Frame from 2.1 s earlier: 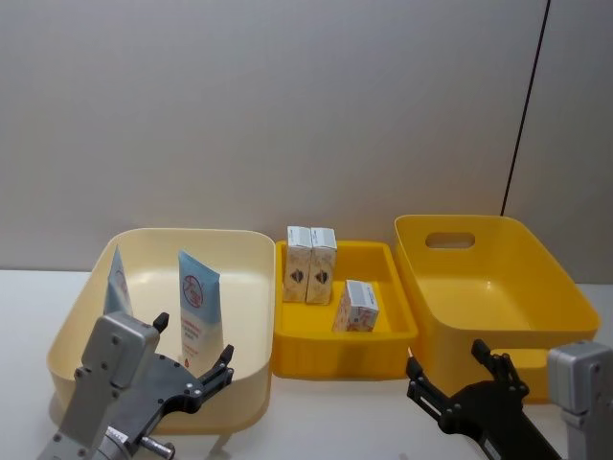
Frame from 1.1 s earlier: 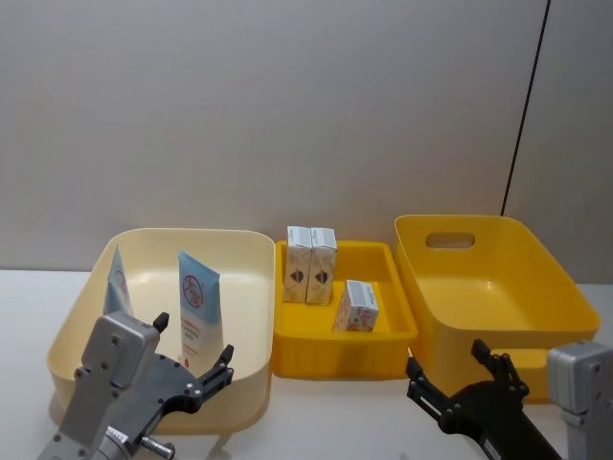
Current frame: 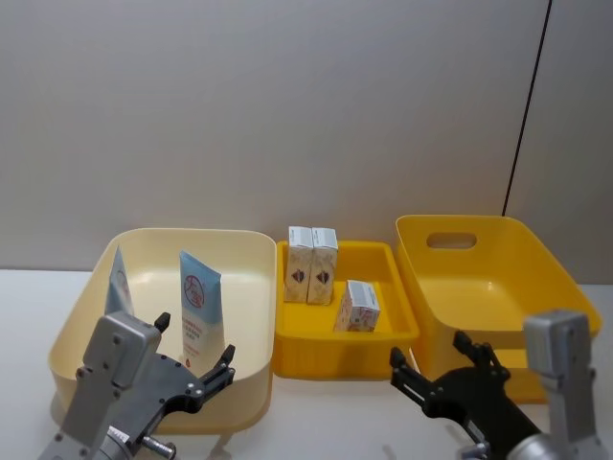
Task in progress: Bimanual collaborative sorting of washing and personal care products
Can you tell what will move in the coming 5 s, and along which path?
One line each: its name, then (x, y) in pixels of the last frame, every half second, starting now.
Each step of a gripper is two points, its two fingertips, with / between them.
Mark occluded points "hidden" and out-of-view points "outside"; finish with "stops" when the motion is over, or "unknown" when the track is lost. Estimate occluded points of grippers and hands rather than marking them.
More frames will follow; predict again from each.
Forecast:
robot's right gripper: (395, 353)/(457, 335) (364, 338)/(424, 325) (343, 313)/(404, 305) (336, 306)/(396, 299) (340, 301)/(399, 299) (336, 297)/(394, 299) (332, 295)/(389, 298) (332, 297)/(389, 300) (335, 313)/(392, 313) (346, 318)/(383, 317) (352, 319)/(378, 318)

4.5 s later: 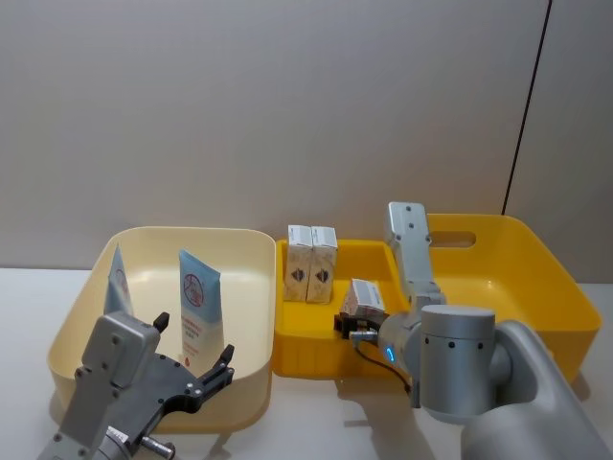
orange and white patterned box: (360, 310) (362, 310) (363, 307) (368, 267) (405, 217) (465, 205) (487, 270) (491, 319) (501, 337) stops
robot's left gripper: (167, 314)/(228, 346) (167, 314)/(228, 346) (167, 314)/(228, 346) (167, 314)/(228, 346) (167, 314)/(228, 346) (167, 314)/(228, 346) (167, 314)/(228, 346) (167, 314)/(228, 346) (168, 311)/(230, 344) (185, 275)/(248, 311) (185, 251)/(251, 286)
robot's right gripper: (346, 318)/(383, 317) (352, 319)/(378, 318) (352, 315)/(378, 314) (355, 273)/(382, 272) (390, 207)/(419, 207) (464, 196)/(494, 194) (478, 236)/(508, 231) (452, 276)/(506, 265) (447, 290)/(504, 277) (446, 294)/(503, 281) (446, 295)/(502, 282)

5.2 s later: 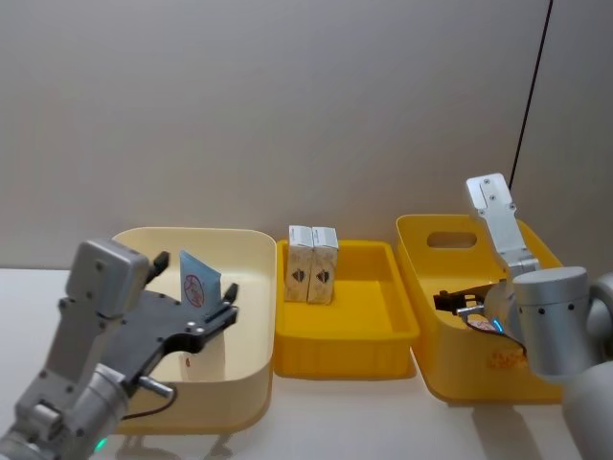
robot's left gripper: (167, 253)/(234, 285) (86, 260)/(157, 287) (70, 272)/(137, 296) (67, 282)/(128, 306) (77, 279)/(136, 304) (97, 272)/(153, 300) (102, 264)/(158, 292) (112, 272)/(167, 299) (92, 279)/(149, 305) (79, 282)/(137, 308) (82, 285)/(126, 305)

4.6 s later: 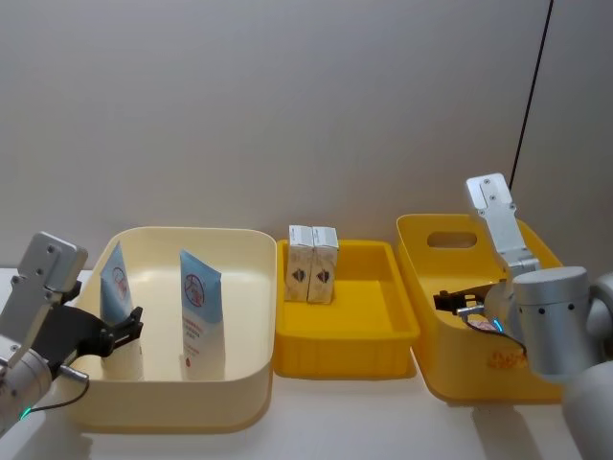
blue and white cleanser tube: (120, 318) (110, 316) (103, 315) (103, 315) (102, 315) (102, 314) (103, 287) (104, 235) (102, 196) (101, 164) (110, 155)
robot's left gripper: (77, 282)/(136, 308) (85, 286)/(123, 304) (91, 291)/(114, 301) (93, 292)/(111, 300) (94, 293)/(110, 300) (94, 293)/(110, 300) (94, 267)/(111, 275) (101, 196)/(119, 204) (90, 154)/(109, 163) (90, 142)/(110, 151) (100, 130)/(120, 140)
robot's right gripper: (446, 295)/(502, 282) (446, 295)/(502, 282) (446, 295)/(502, 282) (446, 295)/(502, 282) (446, 295)/(502, 282) (446, 295)/(502, 282) (446, 295)/(502, 282) (446, 294)/(502, 281) (439, 255)/(496, 241) (412, 212)/(470, 194) (378, 191)/(435, 165)

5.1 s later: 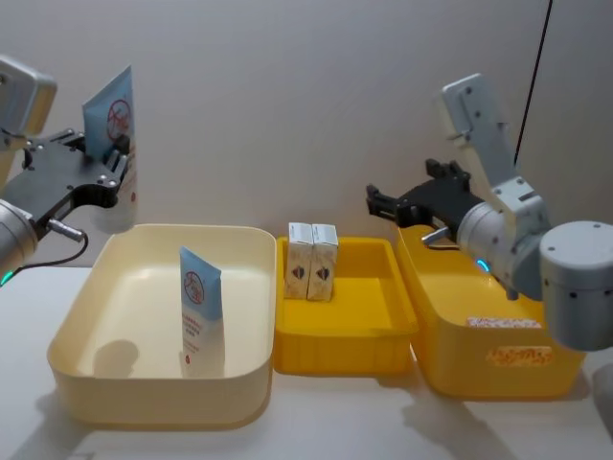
blue and white cleanser tube: (112, 153) (125, 159) (149, 155) (174, 151) (179, 152) (178, 154) (180, 155) (184, 154) (189, 153) (195, 152) (201, 151)
robot's left gripper: (103, 129)/(122, 139) (116, 131)/(135, 142) (147, 128)/(166, 140) (169, 123)/(188, 135) (176, 123)/(194, 135) (173, 126)/(191, 137) (170, 129)/(188, 141) (171, 130)/(189, 142) (180, 127)/(198, 139) (190, 124)/(208, 137) (196, 128)/(214, 140)
robot's right gripper: (372, 192)/(428, 166) (327, 214)/(380, 184) (273, 228)/(323, 196) (220, 234)/(268, 200) (170, 230)/(215, 192) (187, 221)/(232, 178) (206, 222)/(250, 176) (205, 233)/(250, 186) (207, 240)/(252, 194) (201, 237)/(247, 191) (192, 235)/(239, 189)

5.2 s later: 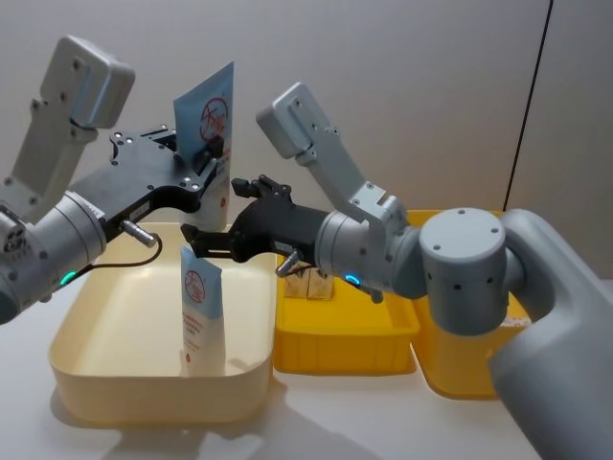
blue and white cleanser tube: (204, 150) (208, 152) (209, 156) (210, 159) (210, 160) (210, 160) (234, 156) (295, 146) (351, 150) (405, 165) (459, 179)
robot's left gripper: (199, 129)/(217, 141) (203, 132)/(221, 144) (204, 133)/(222, 145) (205, 133)/(222, 146) (205, 133)/(222, 146) (196, 125)/(234, 152) (183, 117)/(246, 161) stops
robot's right gripper: (187, 234)/(234, 188) (175, 229)/(224, 186) (171, 225)/(214, 188) (174, 220)/(207, 192) (173, 220)/(207, 192) (173, 220)/(207, 192) (185, 214)/(218, 187) (261, 199)/(293, 172) (344, 194)/(377, 171) (418, 210)/(451, 191) (451, 233)/(484, 221)

